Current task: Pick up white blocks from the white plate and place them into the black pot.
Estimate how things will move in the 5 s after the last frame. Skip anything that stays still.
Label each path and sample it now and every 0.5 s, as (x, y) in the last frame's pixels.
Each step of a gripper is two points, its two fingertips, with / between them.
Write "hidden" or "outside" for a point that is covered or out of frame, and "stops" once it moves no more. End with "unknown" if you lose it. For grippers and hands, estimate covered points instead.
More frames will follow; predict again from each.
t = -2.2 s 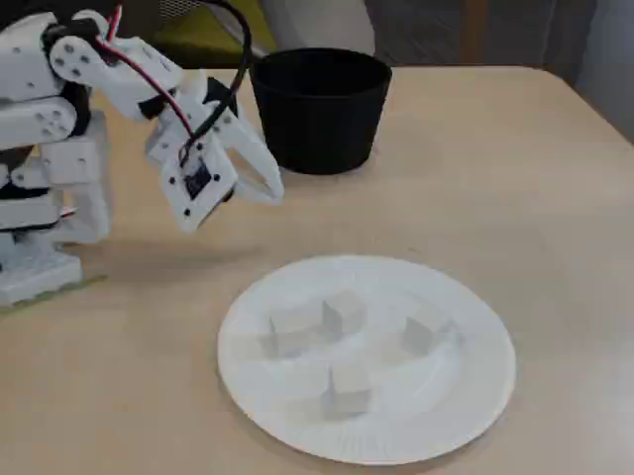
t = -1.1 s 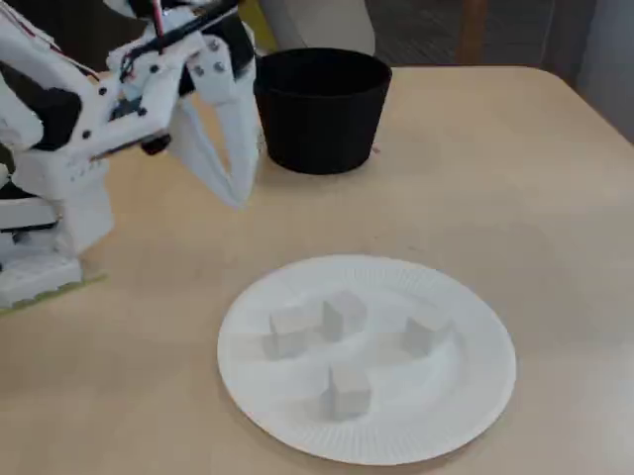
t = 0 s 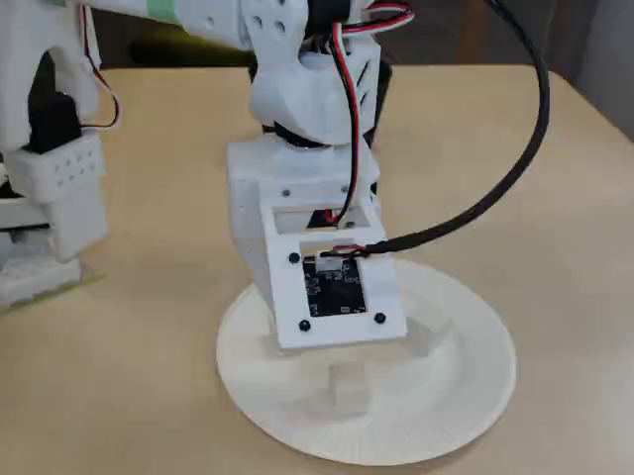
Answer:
white block: (350, 390) (350, 390) hidden hidden hidden hidden hidden (337, 38) hidden hidden hidden
gripper: (287, 320)/(349, 314) (273, 339)/(373, 341) (283, 360)/(386, 366) (305, 384)/(395, 385) (339, 402)/(370, 402) (447, 277)/(477, 269) outside (325, 62)/(334, 47) (310, 68)/(327, 34) (348, 164)/(348, 164) (371, 240)/(379, 241)

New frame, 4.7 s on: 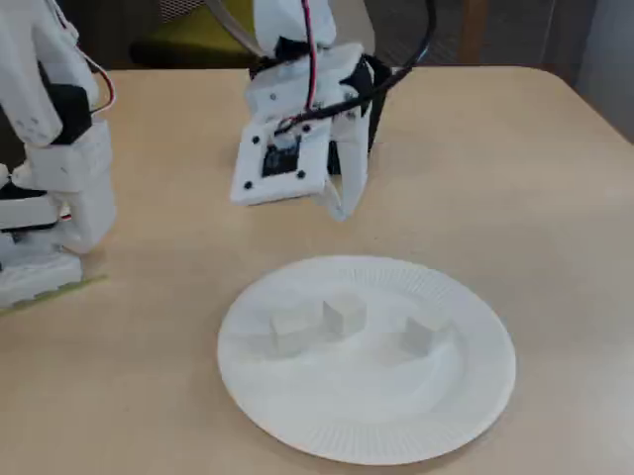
white block: (427, 330) (427, 330) (427, 330) (427, 330) (420, 326) hidden hidden hidden (297, 63) hidden hidden
gripper: (344, 213)/(344, 213) (382, 254)/(428, 265) (373, 288)/(444, 320) (390, 305)/(454, 338) (397, 323)/(421, 339) (422, 327)/(443, 338) (614, 105)/outside (384, 32)/(399, 21) (300, 71)/(312, 63) (330, 37)/(332, 35) (379, 73)/(379, 73)

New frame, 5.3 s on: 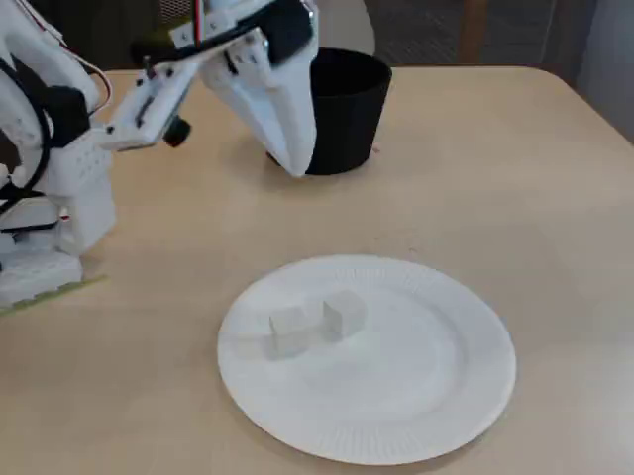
white block: (289, 332) (289, 332) (289, 332) (289, 332) (290, 332) (291, 334) (330, 330) (446, 158) (435, 31) (351, 32) (333, 54)
gripper: (312, 170)/(312, 170) (231, 232)/(231, 232) (258, 265)/(281, 299) (260, 297)/(278, 329) (272, 315)/(286, 346) (285, 333)/(298, 360) (302, 341)/(310, 355) (500, 208)/(525, 196) outside (346, 59)/(354, 43) (332, 54)/(351, 9)

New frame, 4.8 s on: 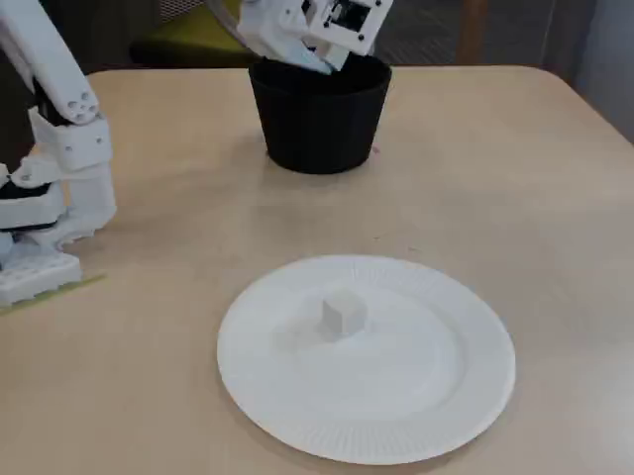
white block: (345, 314) (345, 314) (345, 314) (345, 314) (345, 314) (345, 314) (346, 313) (379, 306) (511, 227) (595, 12) hidden
gripper: (332, 70)/(340, 54) (352, 40)/(353, 38) (350, 162)/(350, 162) (315, 203)/(315, 203) (279, 248)/(317, 265) (292, 279)/(351, 309) (307, 300)/(367, 333) (345, 322)/(364, 331) (518, 266)/(542, 259) outside outside

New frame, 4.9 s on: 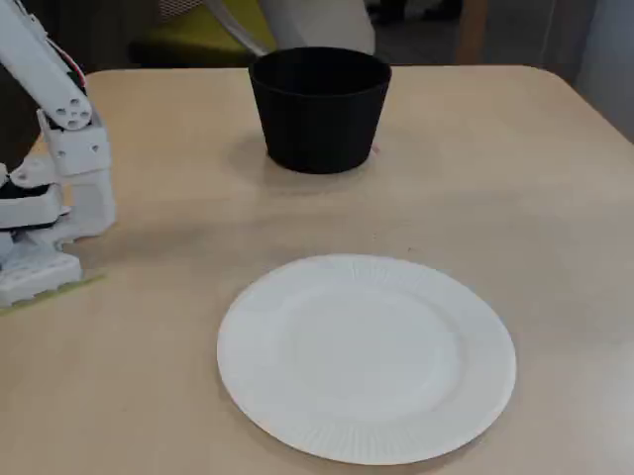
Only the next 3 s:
gripper: outside (296, 38)/(302, 20) (302, 52)/(310, 27) (330, 47)/(333, 40) (280, 74)/(280, 74) (256, 197)/(256, 197) (258, 203)/(258, 203)

